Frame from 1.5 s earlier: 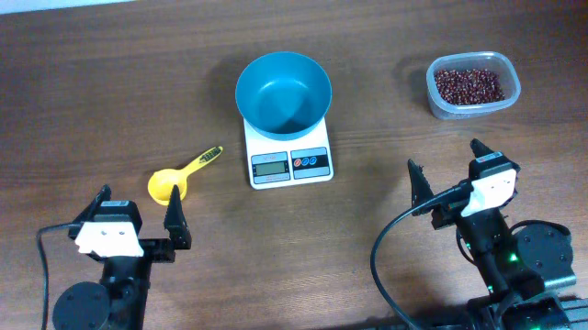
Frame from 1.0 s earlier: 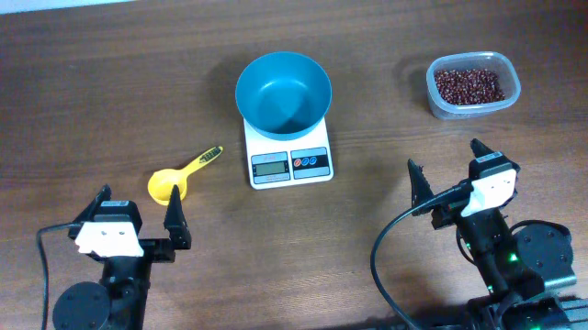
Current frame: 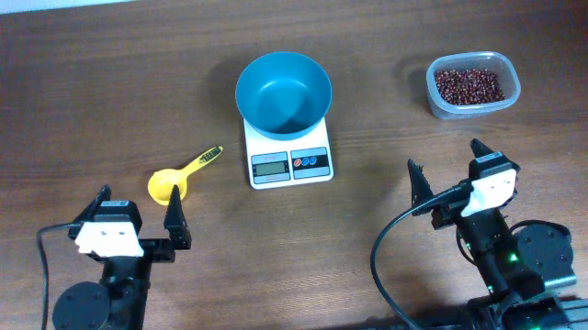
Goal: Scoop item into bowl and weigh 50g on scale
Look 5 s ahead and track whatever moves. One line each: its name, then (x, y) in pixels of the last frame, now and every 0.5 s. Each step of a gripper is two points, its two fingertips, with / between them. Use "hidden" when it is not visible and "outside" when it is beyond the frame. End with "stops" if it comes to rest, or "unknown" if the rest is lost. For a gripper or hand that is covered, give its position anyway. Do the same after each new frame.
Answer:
left gripper: (106, 186)/(175, 186) (106, 186)/(175, 186) (106, 186)/(175, 186) (106, 186)/(175, 186) (106, 186)/(175, 186) (106, 186)/(175, 186) (106, 186)/(175, 186) (104, 192)/(175, 189) (97, 192)/(171, 190) (105, 179)/(170, 185) (124, 162)/(173, 178)

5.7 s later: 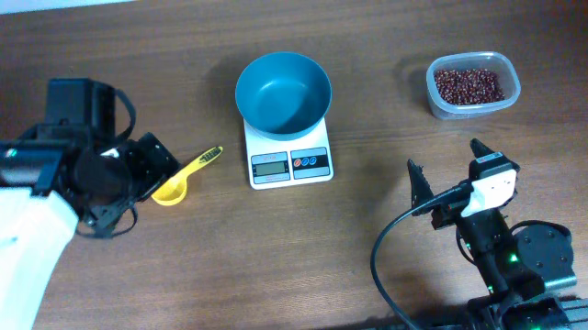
yellow measuring scoop: (181, 178) (181, 178) (182, 177) (157, 179) (195, 214) (204, 237) (200, 237) (200, 237) (216, 230) (240, 218) (264, 207)
left gripper: (150, 138)/(176, 168) (156, 163)/(172, 180) (169, 182)/(179, 192) (126, 171)/(130, 188) (161, 216)/(168, 226) (172, 243)/(181, 255) (172, 250)/(180, 262) (172, 248)/(181, 261) (187, 241)/(196, 253) (212, 228)/(222, 239) (238, 216)/(248, 225)
right gripper: (410, 160)/(474, 140) (410, 160)/(474, 140) (410, 160)/(474, 140) (410, 160)/(474, 140) (410, 160)/(474, 140) (410, 160)/(474, 140) (379, 209)/(407, 194) (360, 224)/(358, 207) (344, 212)/(338, 194) (315, 210)/(311, 197) (285, 209)/(284, 200)

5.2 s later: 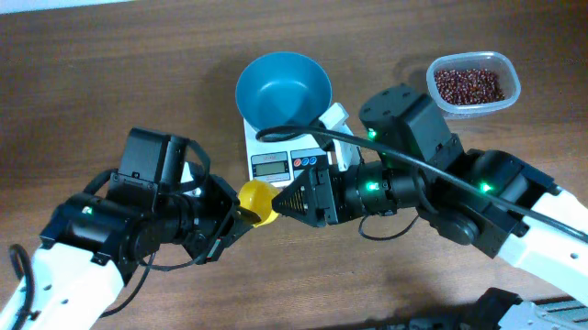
yellow measuring scoop: (274, 203) (274, 204) (273, 206) (273, 208) (375, 240) (438, 208) (457, 177) (463, 175) (469, 173) (494, 170) (533, 161)
left gripper: (248, 211)/(258, 219) (249, 212)/(259, 219) (251, 213)/(260, 221) (259, 215)/(252, 231) (256, 213)/(256, 222) (251, 173)/(254, 182) (265, 150)/(269, 159) (294, 156)/(298, 162) (323, 161)/(327, 166) (229, 143)/(234, 149) (169, 130)/(173, 137)
right gripper: (274, 208)/(273, 202) (280, 206)/(280, 202) (280, 208)/(280, 203) (280, 210)/(280, 204) (390, 254)/(392, 247) (453, 232)/(457, 224) (469, 204)/(475, 197) (474, 201)/(480, 194) (479, 199)/(485, 192) (499, 193)/(506, 186) (532, 182)/(540, 176)

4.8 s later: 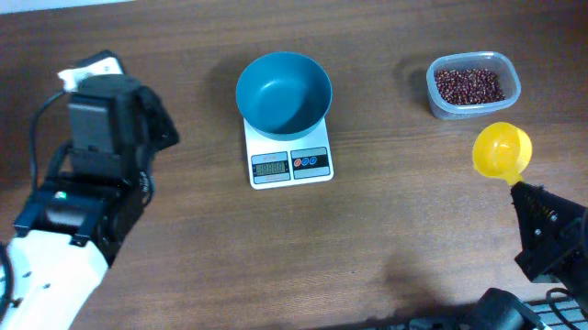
yellow measuring scoop: (509, 169) (554, 155) (526, 150) (511, 106) (489, 95) (479, 91) (499, 78) (507, 74) (495, 80) (485, 86) (478, 92)
left gripper: (173, 132)/(177, 139) (170, 120)/(174, 136) (189, 91)/(192, 140) (191, 116)/(210, 159) (202, 134)/(232, 173) (206, 137)/(236, 177) (207, 141)/(237, 182) stops
right gripper: (512, 190)/(519, 183) (550, 176)/(558, 171) (522, 169)/(530, 165) (504, 124)/(513, 119) (484, 107)/(490, 100) (476, 98)/(480, 91) (498, 84)/(499, 76) (503, 76)/(503, 68) (496, 82)/(494, 74) (488, 89)/(487, 82) (481, 96)/(480, 91)

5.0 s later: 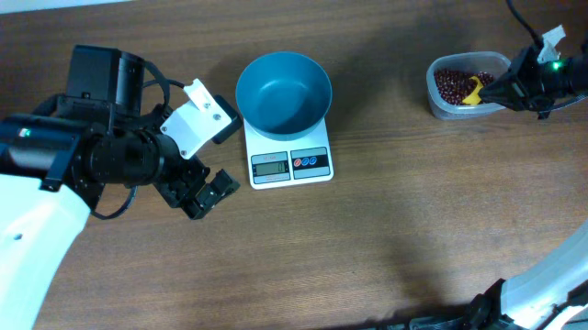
yellow measuring scoop: (478, 92) (477, 91) (490, 88) (499, 78) (493, 66) (440, 53) (339, 59) (318, 47) (322, 43) (324, 40) (317, 55)
right gripper: (481, 96)/(480, 91) (483, 98)/(482, 92) (498, 97)/(498, 91) (509, 88)/(510, 82) (503, 78)/(504, 73) (454, 66)/(456, 60) (358, 70)/(359, 63) (335, 59)/(336, 52) (338, 54)/(338, 48) (339, 52)/(340, 45) (330, 65)/(331, 59)

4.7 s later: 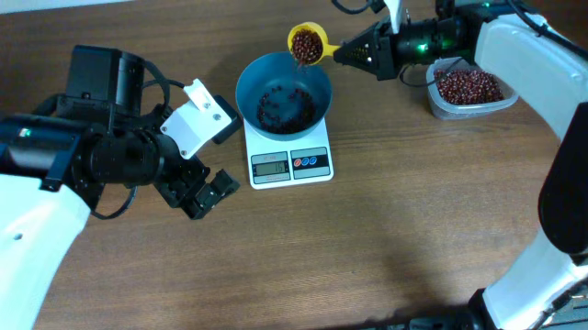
yellow measuring scoop: (320, 47) (316, 61) (317, 66) (314, 68) (309, 72) (308, 72) hidden (496, 103) (489, 97) (477, 88) (470, 79)
right gripper: (334, 59)/(335, 52) (327, 70)/(329, 64) (326, 74)/(328, 69) (322, 76)/(324, 70) (315, 79)/(318, 73) (311, 80)/(314, 74) outside (499, 108)/(500, 103) (491, 102)/(491, 96) (477, 92)/(477, 86) (469, 82)/(468, 76)

